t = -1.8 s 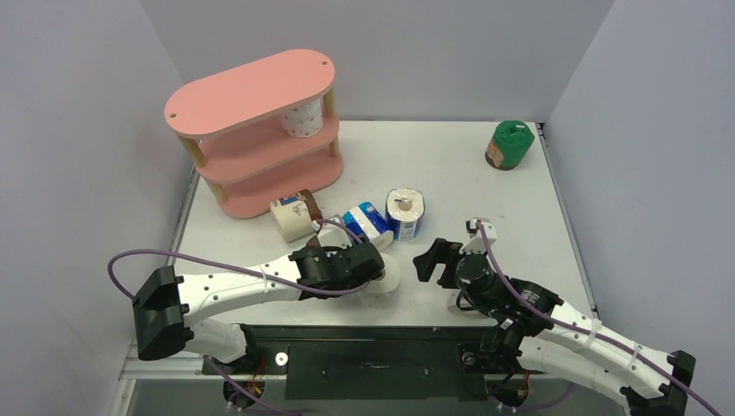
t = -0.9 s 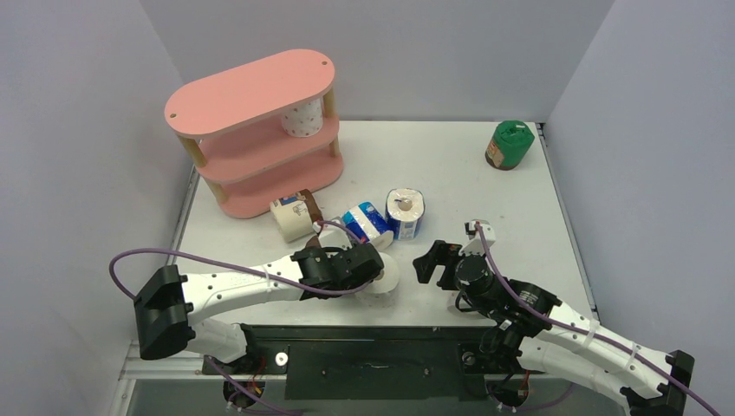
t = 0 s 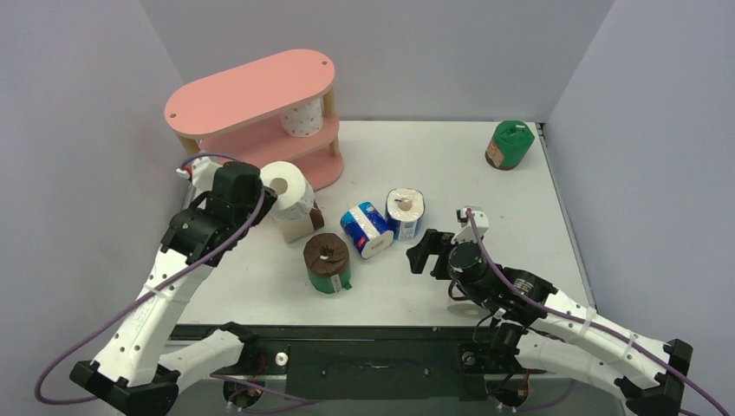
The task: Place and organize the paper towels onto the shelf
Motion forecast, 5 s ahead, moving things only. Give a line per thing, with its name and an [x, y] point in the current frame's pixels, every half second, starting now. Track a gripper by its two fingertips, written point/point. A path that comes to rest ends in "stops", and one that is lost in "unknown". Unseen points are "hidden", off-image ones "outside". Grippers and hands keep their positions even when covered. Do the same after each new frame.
white dotted paper roll: [287, 191] [268, 174] [265, 163] [259, 153] [256, 150] stops
robot's left gripper: [264, 200]/[271, 192] [243, 179]/[249, 170] [242, 171]/[248, 162] [231, 158]/[237, 149] [230, 150]/[235, 141] [230, 150]/[235, 141] [230, 147]/[235, 138] [231, 149]/[240, 132] [233, 153]/[244, 130] [229, 154]/[247, 124] [224, 155]/[252, 132]
robot's right gripper: [409, 250]/[441, 252] [404, 237]/[438, 237] [403, 235]/[436, 235] stops

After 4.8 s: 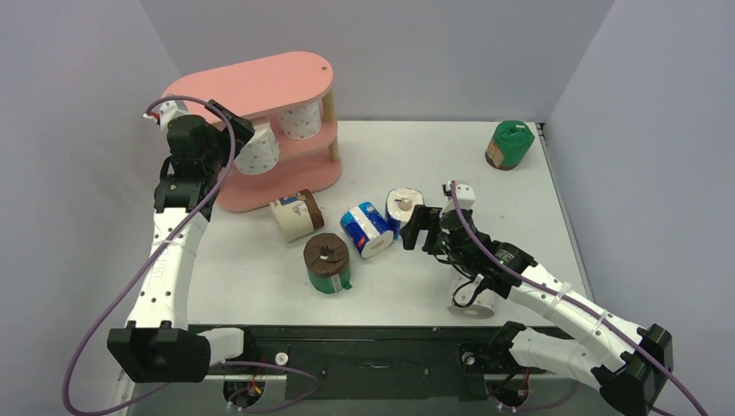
white dotted paper roll: [255, 147] [254, 147] [255, 145] [255, 141] [256, 137] [256, 134] [257, 132] stops
robot's left gripper: [224, 149]/[248, 122] [227, 171]/[261, 157] [233, 175]/[267, 163] [235, 170]/[268, 158] [237, 163]/[269, 151] [239, 157]/[269, 146] [239, 151]/[267, 140] [241, 145]/[269, 134] [247, 142]/[275, 132] [245, 143]/[275, 131] [233, 151]/[265, 137]

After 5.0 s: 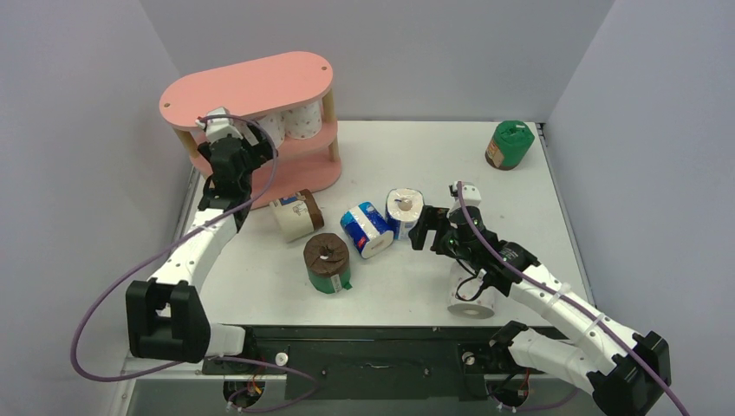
white dotted paper roll: [472, 288] [472, 288] [472, 288] [472, 288] [472, 288] [472, 288] [464, 288] [457, 291] stops
robot's left gripper: [234, 150]/[266, 136] [249, 170]/[285, 161] [313, 220]/[352, 228] [324, 230]/[362, 230] [345, 257]/[378, 264] [373, 269]/[402, 280] [379, 269]/[408, 281] [376, 267]/[406, 277] [398, 271]/[425, 282] [420, 271]/[441, 280] [434, 277]/[452, 285]
robot's right gripper: [411, 232]/[442, 234] [413, 230]/[444, 232] [432, 223]/[465, 229] [459, 224]/[489, 239] [468, 228]/[497, 248] [480, 254]/[511, 276] [453, 255]/[483, 273] [430, 246]/[460, 260] [457, 238]/[486, 255] [463, 242]/[491, 260] [466, 243]/[493, 261]

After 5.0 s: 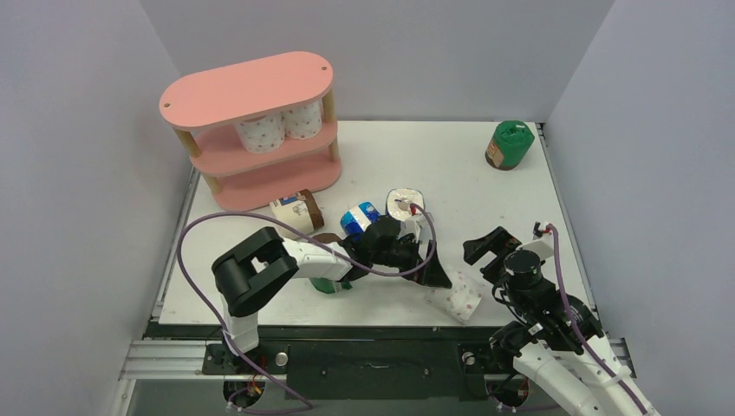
white dotted paper roll: [455, 295] [458, 298] [461, 300] [448, 295] [410, 278] [383, 268] stops
robot's left gripper: [435, 278]/[452, 285] [444, 285]/[454, 289] [449, 284]/[452, 285] [439, 280]/[442, 281] [401, 259]/[408, 263] [391, 267]/[397, 272] [383, 259]/[403, 275] [351, 233]/[387, 247] [334, 249]/[367, 250] [350, 250]/[377, 251] [349, 245]/[379, 248]
robot's right gripper: [466, 243]/[493, 261] [465, 243]/[492, 261] [465, 243]/[492, 261] [465, 243]/[492, 261] [464, 240]/[494, 257] [462, 238]/[491, 255] [461, 239]/[491, 255] [460, 243]/[490, 258] [452, 246]/[481, 260] stops

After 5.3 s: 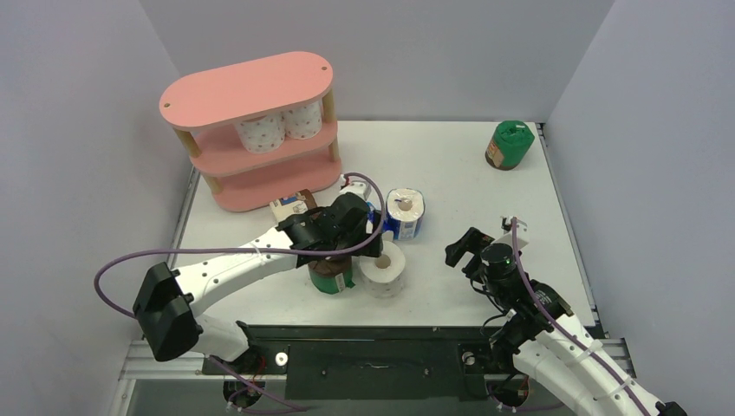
white dotted paper roll: [382, 270] [382, 270] [382, 270] [382, 270] [382, 269] [380, 266] [364, 232] [312, 188] [255, 178] [217, 173] [209, 166]
robot's left gripper: [351, 243]/[381, 246] [355, 246]/[380, 252] [359, 249]/[379, 254] [359, 252]/[379, 258] [363, 255]/[374, 258] [363, 251]/[372, 254] [348, 221]/[358, 223] [286, 189]/[297, 184] [224, 183]/[231, 174] [187, 188]/[191, 177] [184, 177]/[187, 166]

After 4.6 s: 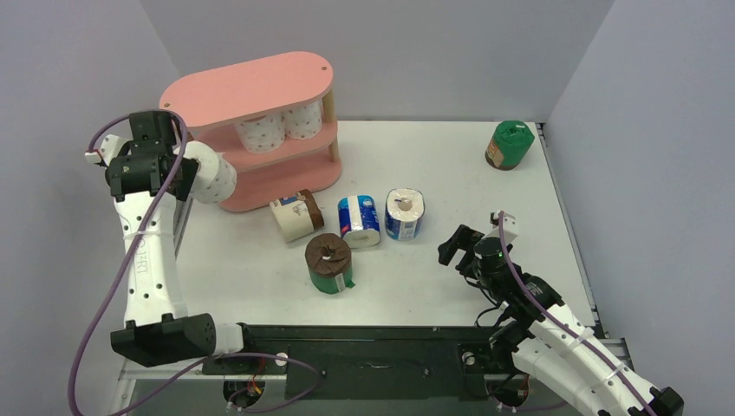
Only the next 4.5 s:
white dotted paper roll: [208, 172] [209, 164] [211, 155] [211, 149] [214, 148] stops
robot's left gripper: [184, 187]/[188, 176] [184, 174]/[187, 163] [187, 168]/[190, 157] [187, 160]/[190, 149] [190, 157]/[193, 145] [189, 160]/[194, 140] [188, 166]/[195, 140] [185, 167]/[192, 136] [183, 168]/[190, 137] [203, 198]/[227, 170]

